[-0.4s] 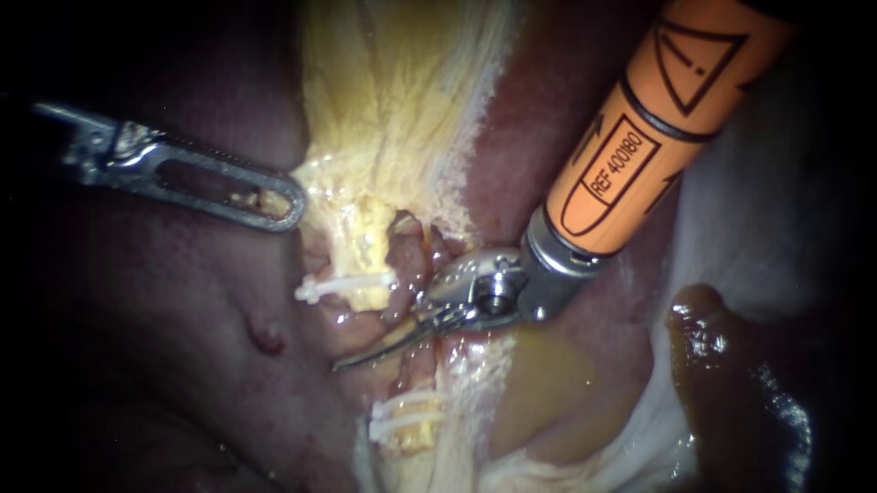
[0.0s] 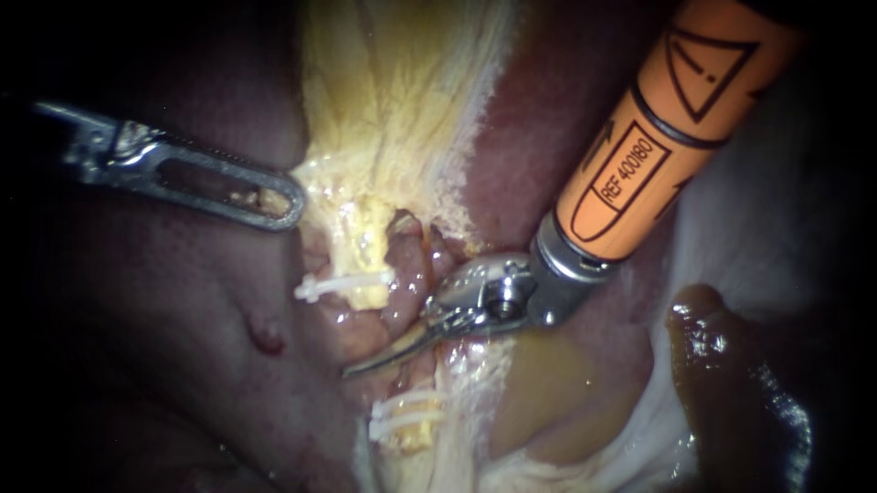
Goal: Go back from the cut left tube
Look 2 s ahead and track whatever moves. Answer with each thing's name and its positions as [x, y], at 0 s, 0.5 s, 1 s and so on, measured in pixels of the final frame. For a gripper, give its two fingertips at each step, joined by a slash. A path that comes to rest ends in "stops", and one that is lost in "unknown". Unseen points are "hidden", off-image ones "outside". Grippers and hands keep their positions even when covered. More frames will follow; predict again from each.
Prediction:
right gripper (curved scissors): [341, 371]/[343, 377] [341, 344]/[370, 396] [396, 316]/[416, 381] [477, 278]/[491, 359] [551, 238]/[563, 320]

